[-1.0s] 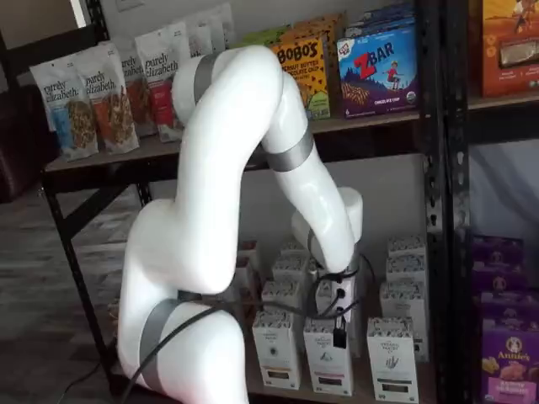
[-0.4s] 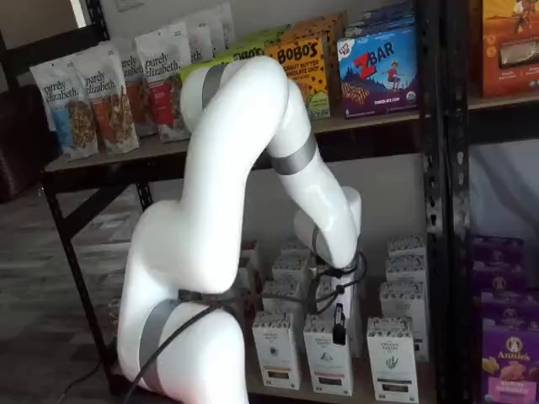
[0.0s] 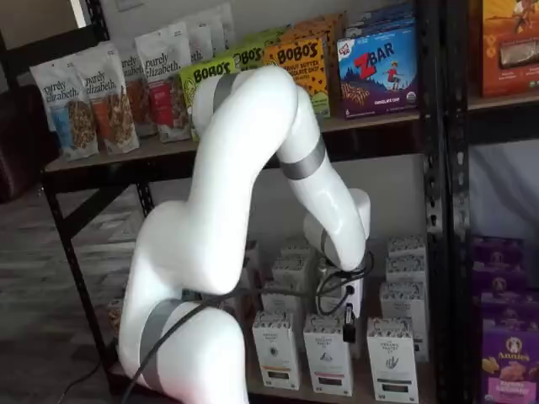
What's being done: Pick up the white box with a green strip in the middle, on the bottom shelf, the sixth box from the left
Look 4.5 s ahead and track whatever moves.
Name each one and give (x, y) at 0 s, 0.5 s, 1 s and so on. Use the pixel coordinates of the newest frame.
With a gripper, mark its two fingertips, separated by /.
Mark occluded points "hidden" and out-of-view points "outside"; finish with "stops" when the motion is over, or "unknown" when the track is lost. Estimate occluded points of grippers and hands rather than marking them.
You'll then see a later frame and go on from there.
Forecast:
white box with green strip: (392, 360) (392, 360) (392, 360) (392, 360) (392, 360) (392, 360) (392, 361) (386, 364) (374, 370) (363, 376)
gripper: (349, 338)/(352, 308) (358, 339)/(360, 309) (366, 343)/(368, 313) (375, 344)/(376, 314) (380, 350)/(380, 322) (380, 347)/(380, 323) (378, 346)/(378, 325) (376, 347)/(376, 327) (367, 361)/(368, 341) (350, 366)/(352, 344)

